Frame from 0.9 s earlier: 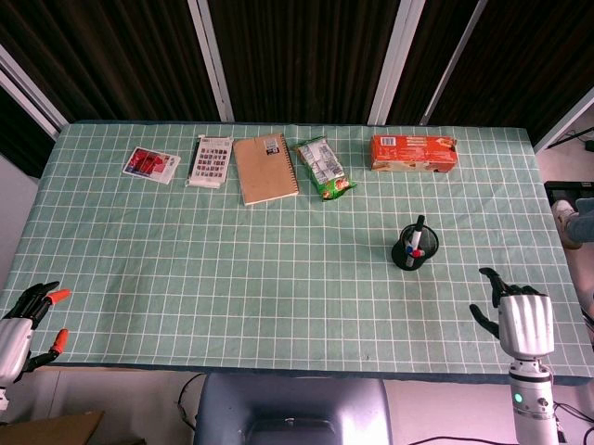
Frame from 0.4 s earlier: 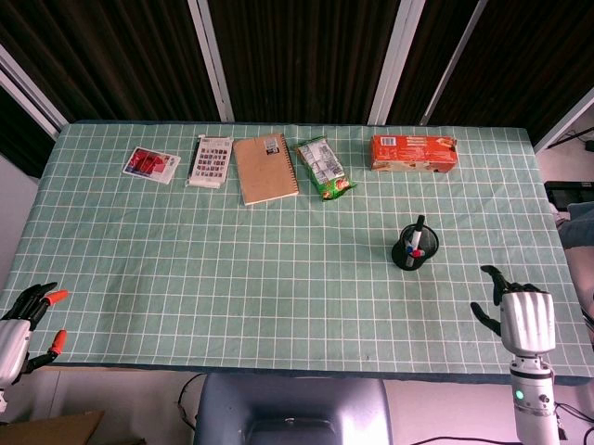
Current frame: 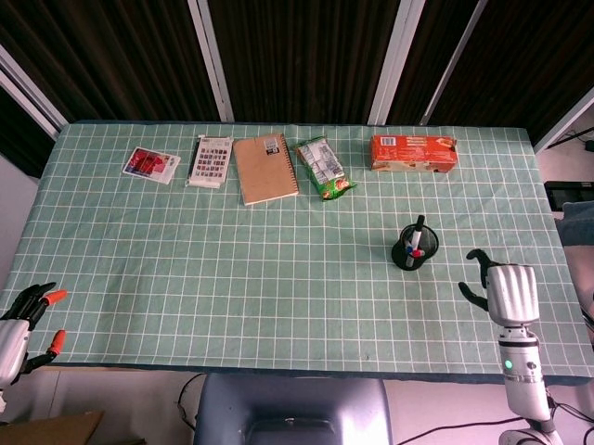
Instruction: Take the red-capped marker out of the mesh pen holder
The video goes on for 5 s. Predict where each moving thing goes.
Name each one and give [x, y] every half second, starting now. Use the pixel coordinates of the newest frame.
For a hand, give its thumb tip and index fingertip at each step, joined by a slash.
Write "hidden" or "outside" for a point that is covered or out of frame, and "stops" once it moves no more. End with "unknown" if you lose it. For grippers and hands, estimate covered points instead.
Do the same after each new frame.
red-capped marker: [413, 258] [413, 258] [413, 258] [413, 258] [413, 258] [413, 257] [408, 261] [404, 271] [409, 285] [400, 281] [387, 286]
right robot hand: [460, 284]/[467, 257] [437, 264]/[440, 245] [421, 260]/[423, 247] [415, 257]/[415, 246] [414, 257]/[414, 246] [415, 258]/[415, 247] [403, 265]/[404, 253] [393, 279]/[394, 267] [394, 294]/[395, 283] [383, 286]/[382, 275] [386, 286]/[377, 253]

